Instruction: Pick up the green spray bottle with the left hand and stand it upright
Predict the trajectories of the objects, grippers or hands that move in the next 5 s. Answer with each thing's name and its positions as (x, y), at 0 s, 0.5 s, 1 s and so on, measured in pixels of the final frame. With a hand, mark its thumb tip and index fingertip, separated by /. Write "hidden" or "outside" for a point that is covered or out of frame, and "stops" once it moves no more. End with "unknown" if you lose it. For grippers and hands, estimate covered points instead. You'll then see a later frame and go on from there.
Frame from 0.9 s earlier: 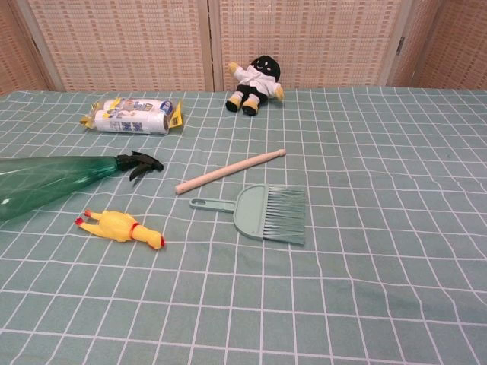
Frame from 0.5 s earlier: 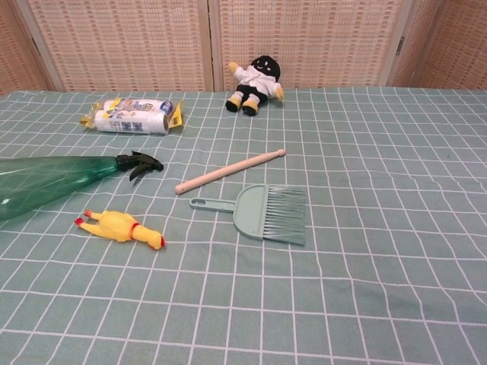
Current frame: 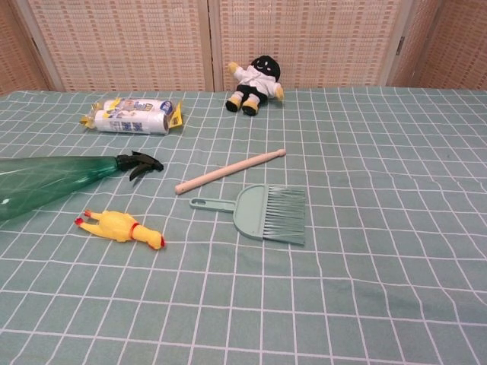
green spray bottle: (58, 180) (58, 180) (58, 180) (58, 180) (58, 180) (58, 180) (58, 180) (58, 180) (54, 176) (60, 166) (90, 114)
left robot hand: outside outside (35, 148)/(61, 69) (110, 158)/(131, 98) (115, 164)/(127, 112) (116, 168)/(121, 122) (108, 173)/(101, 138) (106, 177)/(96, 150) (105, 176)/(93, 153) (111, 167)/(99, 143) (121, 101)/(106, 63)

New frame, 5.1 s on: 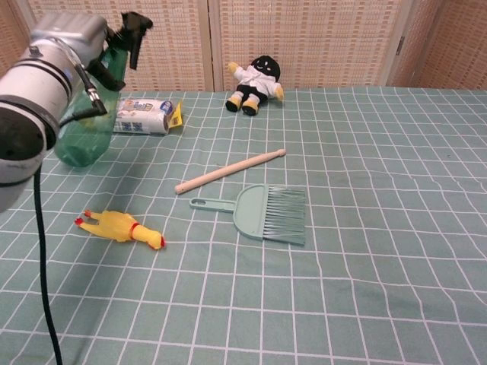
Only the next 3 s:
green spray bottle: (97, 102) (83, 74) (88, 91) (93, 106) (97, 107) stops
left robot hand: (123, 85)/(107, 43) (89, 40)/(59, 7) (84, 49)/(51, 17) (91, 69)/(56, 30) (90, 76)/(57, 28) (63, 84)/(37, 29) (26, 84)/(0, 32)

